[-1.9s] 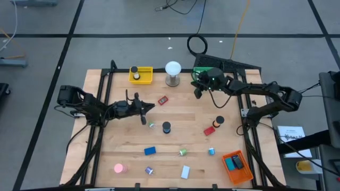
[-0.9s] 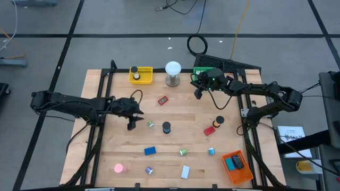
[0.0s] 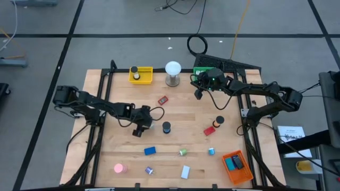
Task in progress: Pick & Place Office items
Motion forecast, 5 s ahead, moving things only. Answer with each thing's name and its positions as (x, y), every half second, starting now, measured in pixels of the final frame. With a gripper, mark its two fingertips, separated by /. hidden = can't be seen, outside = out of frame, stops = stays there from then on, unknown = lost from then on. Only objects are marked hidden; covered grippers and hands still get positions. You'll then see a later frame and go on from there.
green thread spool: (151, 125) (152, 127) (155, 118) (161, 108) (169, 103) (173, 101) (173, 101) (173, 101) hidden hidden hidden
robot's left gripper: (151, 121)/(149, 128) (151, 124)/(149, 128) (151, 122)/(151, 126) (160, 103)/(161, 107) (172, 101)/(172, 105) (172, 101)/(173, 105) (172, 100)/(173, 104) (172, 100)/(173, 104) (170, 99)/(171, 106) (162, 104)/(163, 109) (163, 108)/(164, 110)
robot's right gripper: (190, 83)/(190, 83) (190, 82)/(190, 82) (190, 83)/(190, 83) (186, 86)/(186, 85) (178, 101)/(178, 96) (174, 103)/(175, 95) (173, 102)/(173, 98) (173, 103)/(173, 98) (176, 101)/(177, 98) (195, 93)/(197, 90) (200, 92)/(203, 89)

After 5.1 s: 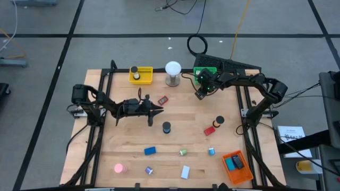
robot's left gripper: (163, 108)/(164, 110) (156, 105)/(156, 105) stops
robot's right gripper: (200, 91)/(204, 88) (201, 92)/(206, 87) (202, 93)/(204, 87) (202, 94)/(203, 89) (202, 93)/(203, 88) (202, 95)/(204, 89) (201, 93)/(202, 89) (204, 77)/(207, 75) (203, 80)/(206, 78) (201, 81)/(206, 78) (202, 77)/(205, 75)

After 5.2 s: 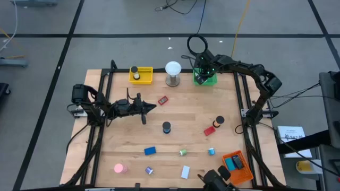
robot's left gripper: (156, 106)/(156, 106) (156, 106)/(156, 106) (156, 106)/(156, 106) (156, 106)/(156, 106) (156, 106)/(156, 106) (156, 106)/(156, 106) (157, 106)/(157, 107) (154, 104)/(154, 105) (155, 117)/(155, 118) (164, 123)/(166, 129) (164, 117)/(170, 129)
robot's right gripper: (201, 77)/(203, 75) (206, 76)/(207, 76) (207, 76)/(207, 76) (204, 76)/(204, 76) (208, 76)/(208, 76) (204, 75)/(204, 75) (203, 77)/(203, 77) (199, 82)/(199, 81) (195, 84)/(195, 84) (195, 86)/(195, 86) (194, 89)/(194, 89)

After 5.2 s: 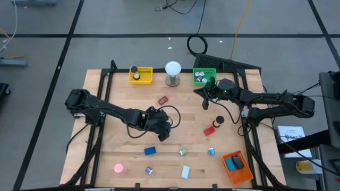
blue bottle with black cap: hidden hidden hidden hidden hidden hidden (140, 94) (140, 94) (141, 94) (142, 92) (147, 80)
robot's left gripper: (163, 116)/(169, 128) (163, 118)/(169, 129) (162, 117)/(166, 123) (144, 97)/(149, 101) (134, 90)/(140, 93) (136, 90)/(142, 92) (135, 89)/(143, 93) (134, 87)/(144, 90) (134, 88)/(144, 91) (137, 88)/(143, 91) (142, 71)/(148, 72)

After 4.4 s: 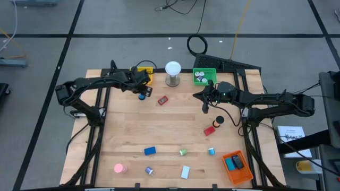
blue bottle with black cap: (141, 94) (147, 82) (146, 71) stops
robot's left gripper: (137, 88)/(144, 90) (141, 76)/(148, 77) (140, 66)/(147, 67) (142, 67)/(148, 68) (141, 67)/(149, 68) (141, 65)/(149, 67) (146, 64)/(150, 68) (151, 88)/(152, 90) (152, 104)/(152, 106) (153, 114)/(153, 116) (153, 119)/(152, 121)

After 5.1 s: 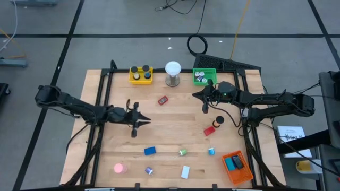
robot's left gripper: (151, 120)/(151, 122) (150, 130)/(149, 132) (153, 130)/(153, 132) (162, 136)/(162, 138) (165, 138)/(165, 140) stops
robot's right gripper: (192, 94)/(192, 94) (192, 94)/(192, 94) (192, 94)/(192, 94) (192, 93)/(192, 93) (189, 104)/(189, 104) (198, 115)/(198, 115) (198, 128)/(198, 123) (207, 132)/(206, 123) (209, 135)/(207, 126) (206, 135)/(205, 130) (177, 132)/(176, 127)

